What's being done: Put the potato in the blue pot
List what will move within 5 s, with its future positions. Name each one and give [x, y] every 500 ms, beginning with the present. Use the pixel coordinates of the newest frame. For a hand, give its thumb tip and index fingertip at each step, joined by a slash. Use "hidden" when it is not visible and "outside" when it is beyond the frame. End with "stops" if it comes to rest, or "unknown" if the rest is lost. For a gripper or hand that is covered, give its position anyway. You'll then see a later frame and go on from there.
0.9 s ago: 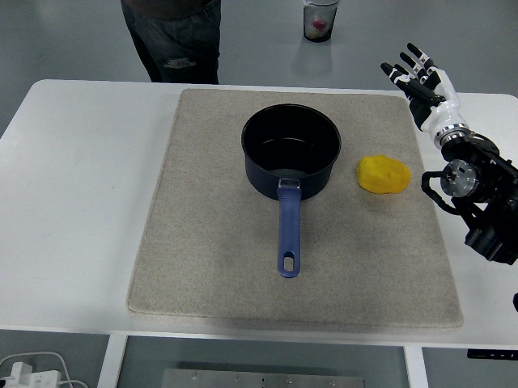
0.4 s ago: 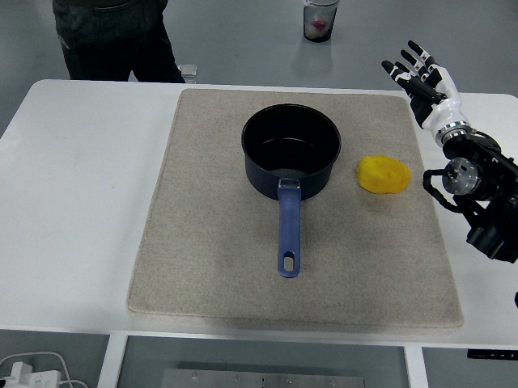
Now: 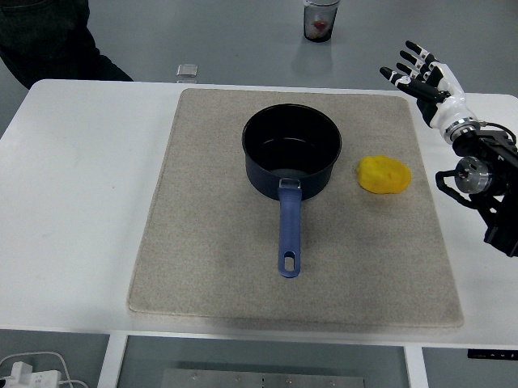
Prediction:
yellow potato: [384, 175] [384, 175] [384, 175] [384, 175] [384, 175] [383, 175] [388, 163] [402, 113] [357, 76] [275, 87] [277, 120]
black and white robot hand: [381, 70]/[407, 43] [381, 99]/[391, 54] [387, 140]/[382, 85] [384, 177]/[371, 121] [385, 196]/[368, 142] [380, 197]/[364, 153] [380, 182]/[366, 146] [391, 134]/[380, 95] [349, 100]/[331, 59] [270, 109]/[250, 72] [272, 140]/[254, 104]

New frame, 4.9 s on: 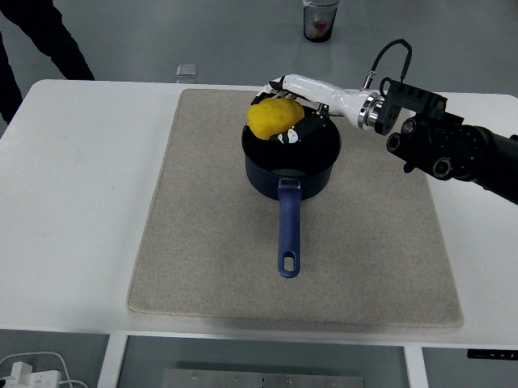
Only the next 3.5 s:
yellow potato: [275, 119] [287, 126] [290, 140] [293, 157] [297, 175] stops
black and white robot hand: [270, 139]/[252, 103] [282, 144]/[266, 108] [290, 126]/[277, 76] [308, 93]/[305, 38] [350, 33]/[372, 5] [379, 22]/[401, 13] [401, 10]/[419, 10] [418, 32]/[434, 32]

